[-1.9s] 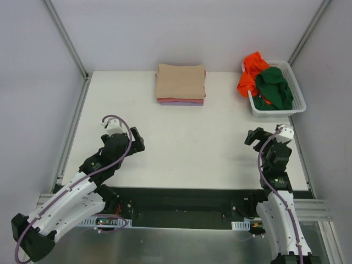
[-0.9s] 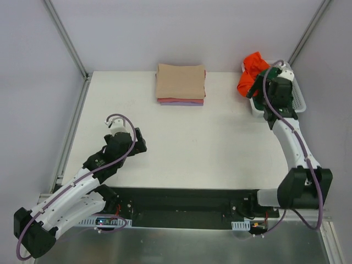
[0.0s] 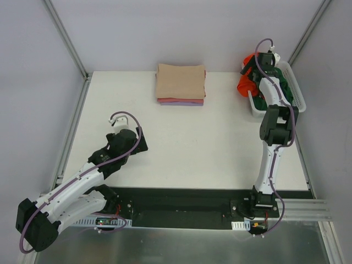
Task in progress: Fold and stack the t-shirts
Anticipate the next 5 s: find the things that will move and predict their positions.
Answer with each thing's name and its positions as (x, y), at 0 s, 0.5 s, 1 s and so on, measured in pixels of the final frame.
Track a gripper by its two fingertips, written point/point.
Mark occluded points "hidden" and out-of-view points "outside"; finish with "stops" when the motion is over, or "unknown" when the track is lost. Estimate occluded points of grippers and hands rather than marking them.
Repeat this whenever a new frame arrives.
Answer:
orange t-shirt: (253, 76) (253, 76) (252, 76) (259, 73) (263, 61) (219, 83) (203, 125) (194, 148) (194, 148) (193, 149) (191, 149)
robot's left gripper: (124, 144)/(144, 140) (124, 144)/(144, 141) (124, 144)/(144, 141) (125, 145)/(144, 141) (126, 144)/(146, 140) (126, 141)/(144, 137) (121, 146)/(138, 139) (132, 161)/(149, 155) (150, 155)/(160, 152) (160, 149)/(161, 149) (156, 144)/(156, 144)
robot's right gripper: (246, 73)/(259, 82) (245, 75)/(251, 80) (250, 74)/(250, 74) (257, 60)/(257, 60) (286, 0)/(286, 0) (223, 21)/(223, 21) (214, 96)/(214, 96) (236, 132)/(253, 138) (236, 144)/(252, 149) (232, 151)/(248, 156) (224, 157)/(241, 160)

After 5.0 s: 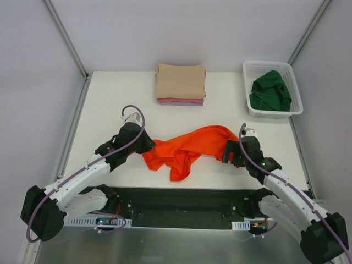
orange t-shirt: (191, 149) (187, 150) (179, 140) (175, 122) (173, 94) (175, 68) (179, 137) (178, 150) (178, 151) (181, 141) (181, 139)
robot's left gripper: (155, 143)/(155, 143) (153, 143)/(153, 142) (138, 115)/(139, 114) (110, 81)/(110, 81) (120, 40)/(121, 40) (105, 44)/(106, 44) (122, 165)/(131, 156) (124, 153)/(139, 141) (138, 136)/(153, 127) (138, 125)/(152, 116) (136, 126)/(150, 116)
robot's right gripper: (224, 156)/(240, 159) (229, 154)/(234, 155) (239, 129)/(239, 129) (246, 110)/(246, 110) (240, 77)/(240, 77) (244, 74)/(244, 74) (226, 153)/(233, 156) (229, 145)/(245, 150) (221, 136)/(236, 142) (222, 115)/(236, 120) (223, 113)/(239, 116)

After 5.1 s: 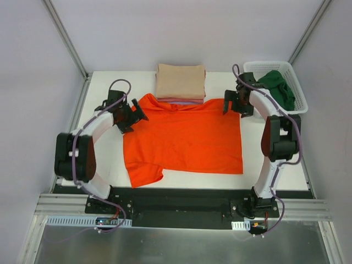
orange t-shirt: (181, 139) (181, 139) (181, 139) (181, 139) (181, 139) (181, 139) (181, 139) (184, 143) (187, 148) (188, 145) (189, 140)
robot's left gripper: (134, 129)/(148, 119) (125, 174)/(140, 162) (129, 188)/(138, 182) (136, 183)/(136, 183) (138, 180)/(138, 180) (139, 180)/(139, 179) (140, 180)/(141, 180) (140, 185)/(140, 185) (138, 185)/(138, 184) (146, 157)/(146, 157) (150, 130)/(150, 130)
robot's right gripper: (225, 114)/(241, 116) (233, 134)/(250, 140) (235, 141)/(252, 148) (234, 145)/(252, 152) (238, 155)/(255, 165) (238, 168)/(244, 173) (240, 170)/(240, 170) (244, 174)/(244, 174) (250, 180)/(250, 180) (248, 169)/(248, 169) (251, 156)/(251, 156)

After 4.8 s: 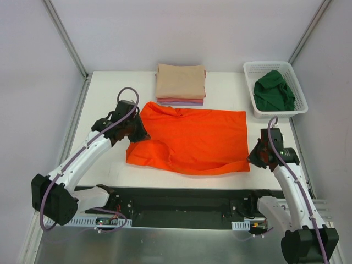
orange t-shirt: (189, 141) (189, 138) (190, 135) (190, 135) (189, 134) (187, 136) (186, 136) (186, 136) (186, 136) (188, 131) (190, 120)
robot's left gripper: (150, 137)/(150, 137) (151, 123)/(152, 123) (149, 116)/(153, 115) (145, 127)/(161, 121) (143, 148)/(158, 141) (137, 152)/(153, 145) (123, 157)/(139, 148) (124, 163)/(130, 159) (129, 159)/(129, 158) (124, 134)/(124, 134) (99, 92)/(100, 92)
robot's right gripper: (250, 160)/(250, 160) (250, 152)/(250, 152) (250, 143)/(253, 145) (235, 136)/(250, 144) (227, 139)/(242, 145) (239, 136)/(256, 142) (240, 150)/(255, 160) (240, 158)/(251, 167) (241, 163)/(241, 163) (249, 140)/(249, 140) (278, 111)/(278, 111)

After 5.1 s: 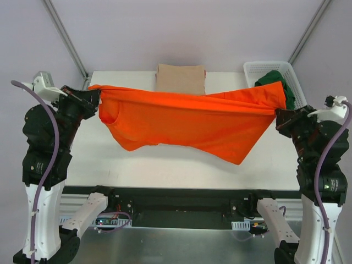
orange t-shirt: (190, 119) (186, 102) (186, 107) (184, 139) (184, 151) (185, 151) (185, 151) (185, 150) (179, 152) stops
robot's left gripper: (98, 88)/(99, 88) (112, 61)/(113, 61) (116, 126)/(116, 126) (126, 174)/(126, 174) (120, 179)/(128, 168) (122, 163)/(134, 149) (137, 161)/(152, 150) (131, 167)/(145, 155) (121, 148)/(138, 137) (127, 107)/(144, 102) (138, 108)/(148, 106)
robot's right gripper: (279, 109)/(279, 109) (268, 90)/(268, 90) (258, 128)/(258, 128) (247, 172)/(247, 172) (249, 172)/(254, 178) (245, 157)/(260, 170) (231, 159)/(245, 170) (235, 156)/(250, 167) (234, 133)/(249, 140) (229, 113)/(244, 118) (229, 121)/(245, 124)

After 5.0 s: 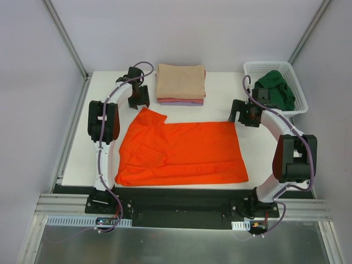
orange t-shirt: (179, 152) (179, 152) (179, 152) (179, 152) (179, 152) (179, 152) (180, 154) (180, 160) stops
robot's left gripper: (139, 108)/(148, 106) (144, 109)/(146, 108) (145, 109)/(145, 109) (145, 109)/(145, 109) (145, 109)/(145, 109) (144, 108)/(144, 108) (142, 121)/(143, 121) (132, 139)/(133, 139) (134, 155)/(134, 155) (125, 170)/(139, 160) (136, 161)/(151, 152)
robot's right gripper: (229, 121)/(245, 124) (231, 121)/(247, 125) (229, 113)/(245, 117) (228, 118)/(237, 121) (232, 120)/(232, 121) (233, 120)/(233, 120) (234, 126)/(234, 126) (239, 136)/(239, 136) (239, 142)/(239, 142) (234, 147)/(249, 151) (219, 142)/(234, 146)

